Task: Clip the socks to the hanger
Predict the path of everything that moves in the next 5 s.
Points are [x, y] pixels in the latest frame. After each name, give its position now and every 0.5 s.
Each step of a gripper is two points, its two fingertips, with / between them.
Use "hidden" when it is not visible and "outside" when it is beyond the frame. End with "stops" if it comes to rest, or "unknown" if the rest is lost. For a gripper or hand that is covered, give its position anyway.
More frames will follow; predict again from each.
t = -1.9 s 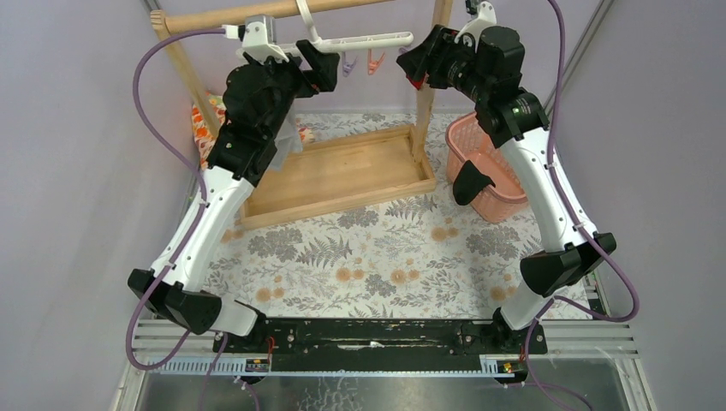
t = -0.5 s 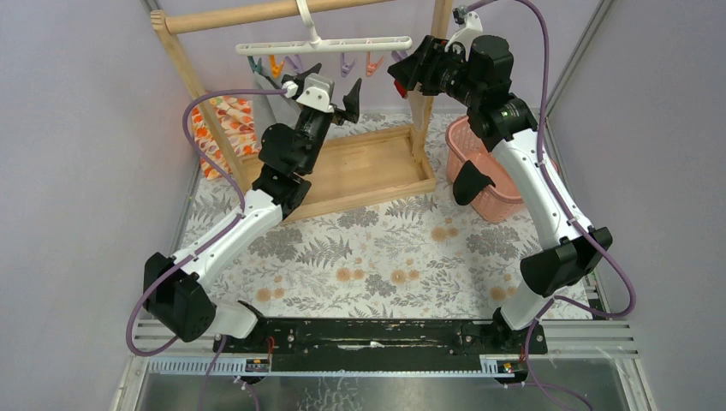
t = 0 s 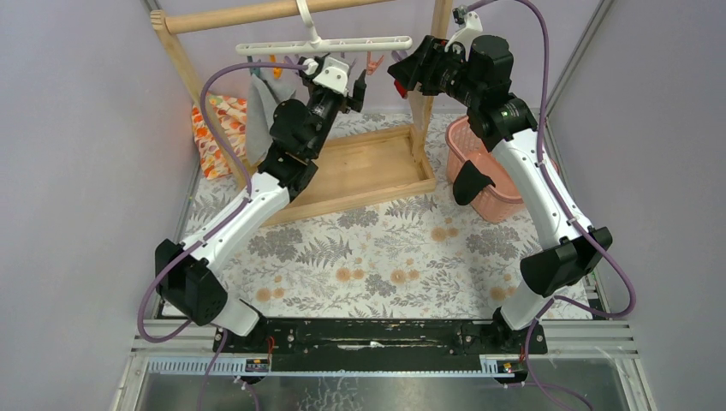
black sock: [470, 183] [470, 183] [470, 183] [470, 183] [470, 183] [470, 183] [470, 183] [466, 181] [464, 166] [438, 196] [427, 208]
red and beige sock: [411, 102] [411, 102] [407, 105] [408, 106] [404, 106] [399, 103] [394, 98] [403, 100] [396, 99] [400, 98] [403, 99]
grey sock: [262, 116] [267, 116] [263, 116] [262, 116] [289, 118] [290, 117] [284, 116] stops
left gripper: [364, 72]/[326, 56] [363, 69]/[320, 56] [355, 65]/[335, 60] [351, 61]/[341, 60] [356, 59]/[348, 63] [361, 56]/[355, 65] stops
right gripper: [388, 69]/[399, 83] [388, 70]/[399, 83] [387, 76]/[398, 88] [388, 83]/[398, 95] [402, 98]/[418, 116] [428, 123]/[442, 140] [454, 149]/[470, 161] [470, 160]/[479, 166] [468, 148]/[474, 154] [440, 172]/[446, 178] [427, 184]/[433, 189]

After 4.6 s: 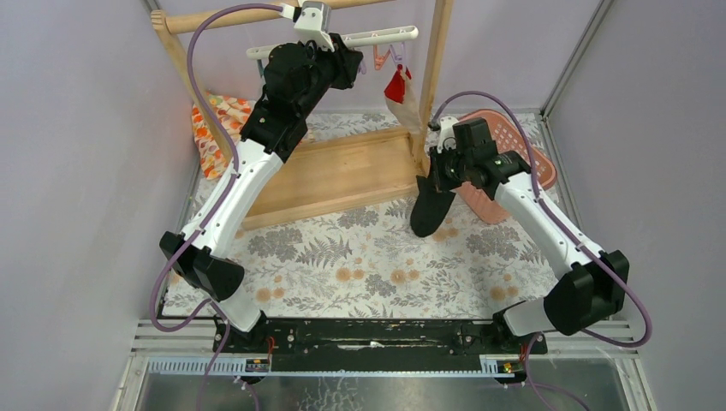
black sock: [430, 208] [426, 208] [421, 208] [417, 209] [413, 209] [408, 209] [404, 209] [400, 210] [396, 210] stops
right gripper: [431, 182]/[437, 187] [426, 184]/[432, 190] [420, 187]/[427, 192] [415, 189]/[422, 194] [410, 192]/[416, 197] [404, 194]/[411, 199] [399, 197]/[406, 201] [394, 199]/[401, 204] [388, 201]/[396, 206] stops

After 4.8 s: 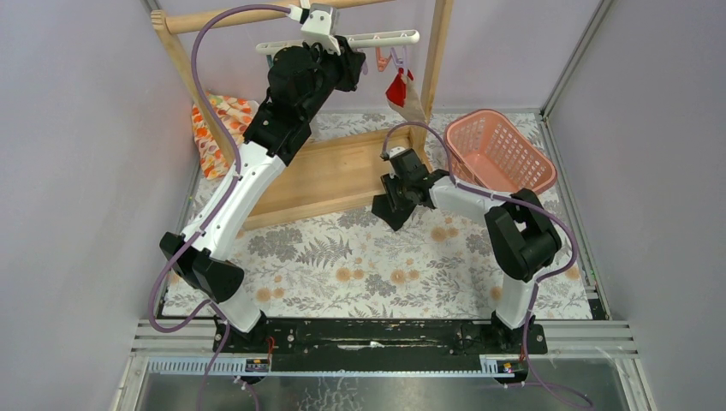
black sock: [392, 210] [392, 214] [392, 217] [392, 221] [392, 225] [392, 229] [392, 232] [392, 236] [394, 230] stops
right gripper: [389, 203]/[397, 208] [389, 209]/[397, 214] [388, 215]/[396, 220] [388, 222]/[396, 227] [388, 228]/[396, 233] [387, 234]/[395, 239] [387, 240]/[395, 246] [387, 246]/[395, 252] [373, 248]/[385, 257] [372, 258]/[385, 259] [372, 265]/[385, 261]

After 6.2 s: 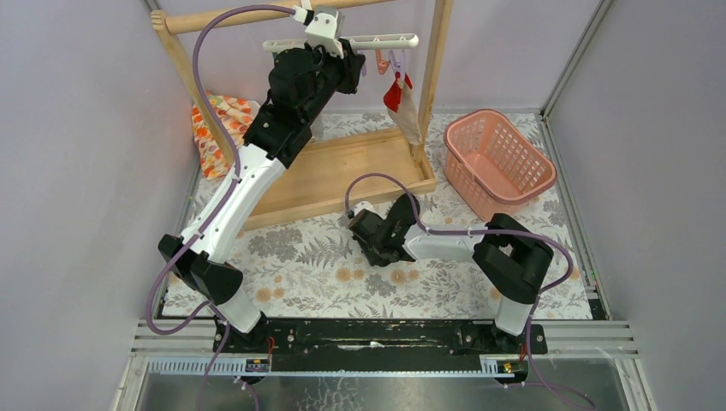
black sock: [395, 227] [392, 232] [375, 221] [357, 192] [354, 146] [354, 141] [364, 138] [365, 116] [369, 103] [375, 105] [378, 100]
red and beige sock: [402, 107] [402, 107] [401, 105] [401, 101] [400, 96] [401, 94] [403, 93] stops
grey sock: [301, 111] [301, 111] [303, 114] [306, 118] [308, 122] [309, 124] stops
right gripper: [372, 260]/[381, 261] [374, 247]/[381, 253] [382, 211]/[388, 219] [371, 177]/[376, 185] [367, 135]/[370, 141] [363, 126]/[367, 133] [359, 119]/[363, 127] [359, 109]/[363, 117] [365, 93]/[370, 98] [370, 85]/[376, 90] [373, 83]/[379, 88]

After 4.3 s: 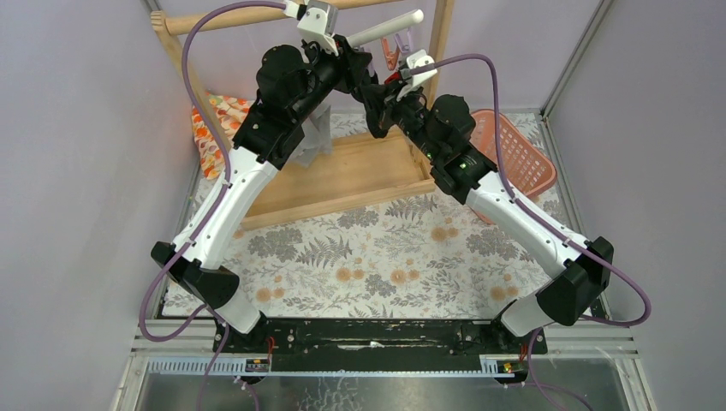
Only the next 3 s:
red and beige sock: [404, 92] [406, 92] [407, 92] [408, 93] [409, 98] [401, 108] [407, 112]
grey sock: [312, 128] [312, 128] [314, 126] [312, 124] [305, 120] [286, 115] [278, 112]
left gripper: [371, 53]/[366, 62] [373, 53]/[369, 62] [374, 53]/[370, 62] [387, 63]/[365, 51] [392, 66]/[362, 47] [393, 72]/[365, 53] [389, 81]/[362, 65]
right gripper: [369, 86]/[374, 91] [373, 83]/[379, 89] [373, 82]/[379, 87] [381, 87]/[387, 92] [380, 100]/[392, 117] [386, 128]/[398, 157] [417, 151]/[423, 182]

